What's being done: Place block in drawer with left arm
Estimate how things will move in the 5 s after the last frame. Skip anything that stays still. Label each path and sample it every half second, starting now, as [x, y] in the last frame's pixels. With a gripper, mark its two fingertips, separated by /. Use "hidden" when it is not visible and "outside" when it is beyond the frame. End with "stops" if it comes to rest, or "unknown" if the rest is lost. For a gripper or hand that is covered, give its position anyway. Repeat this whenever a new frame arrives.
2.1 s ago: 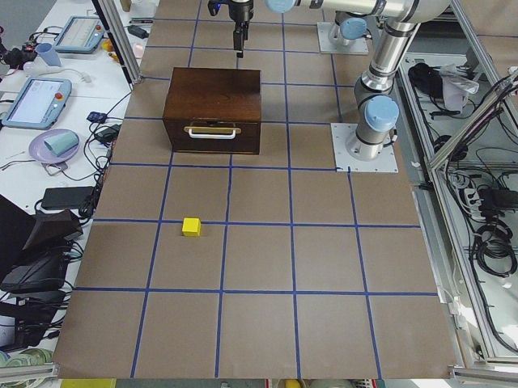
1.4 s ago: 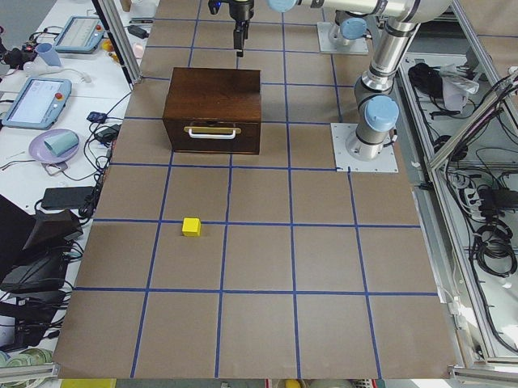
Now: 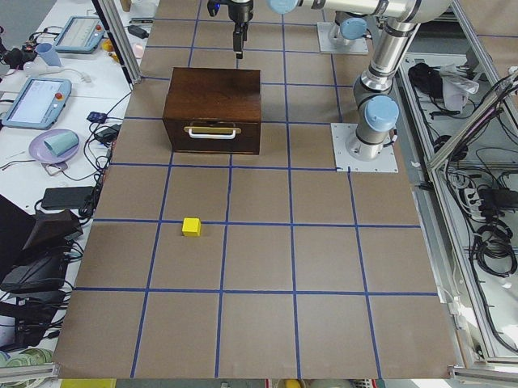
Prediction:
robot's left gripper: [240, 59]/[243, 43] [236, 65]/[240, 49] [230, 88]/[232, 71] [213, 109]/[217, 91] [196, 133]/[203, 114] [191, 162]/[198, 142] [188, 165]/[195, 144] [195, 155]/[200, 132] [205, 153]/[207, 131] [208, 156]/[209, 133] [208, 158]/[210, 135]

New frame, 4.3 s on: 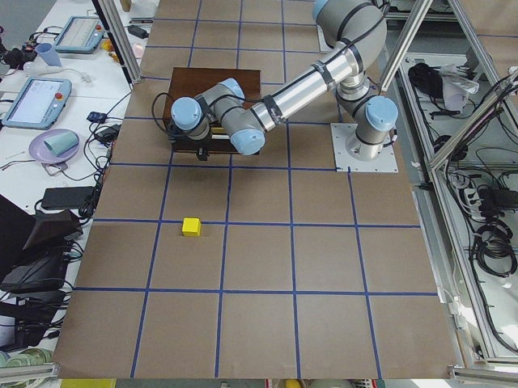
wooden drawer with white handle: [214, 117] [214, 117] [214, 117] [213, 120] [213, 124] [213, 127] [212, 131] [212, 133] stops
robot's left gripper: [207, 154]/[209, 132] [208, 157]/[210, 134] [208, 159]/[209, 136] [208, 163]/[209, 141] [209, 168]/[209, 145] [210, 172]/[210, 149] [212, 176]/[212, 152] [212, 179]/[213, 156] stops

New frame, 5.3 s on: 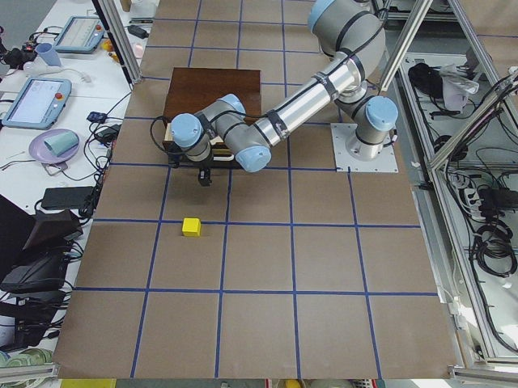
robot's left gripper: [209, 181]/[210, 158] [209, 182]/[210, 159] [210, 183]/[211, 160] [210, 184]/[211, 162] [211, 186]/[212, 164] [211, 188]/[212, 165] [211, 189]/[213, 166] [211, 190]/[213, 167] [210, 190]/[212, 167] [210, 192]/[212, 168] [209, 195]/[211, 172]

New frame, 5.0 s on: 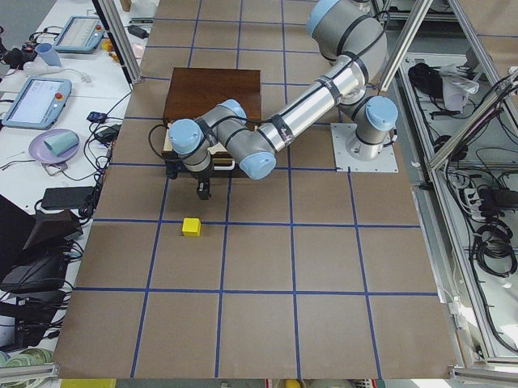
yellow block: [191, 227] [191, 227] [191, 227] [191, 227] [191, 227] [191, 227] [191, 225] [190, 222] [190, 219] [195, 200] [203, 175]
robot's left gripper: [209, 195]/[211, 172] [196, 209]/[199, 185] [185, 220]/[190, 196] [181, 226]/[189, 204] [184, 232]/[192, 210] [186, 235]/[193, 213] [186, 235]/[193, 214] [188, 232]/[193, 219] [186, 228]/[191, 215] [191, 205]/[196, 192] [200, 178]/[205, 165]

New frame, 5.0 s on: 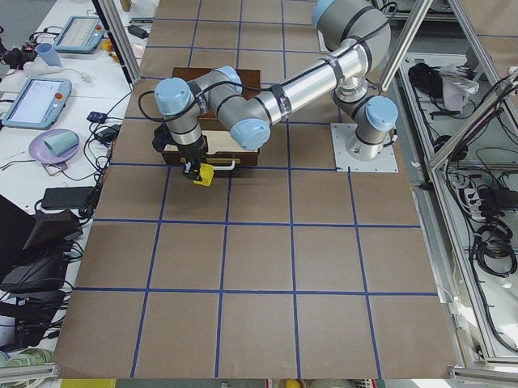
yellow block: [203, 175] [212, 146] [215, 137] [216, 136] [216, 140] [215, 145] stops
robot's left gripper: [200, 178]/[205, 165] [210, 151]/[213, 139] [215, 136]/[217, 125] [216, 141]/[217, 130] [216, 147]/[216, 135] [214, 142]/[215, 122] [222, 121]/[223, 102] [232, 88]/[235, 70] [239, 63]/[244, 47] [242, 57]/[246, 42] [237, 64]/[241, 48]

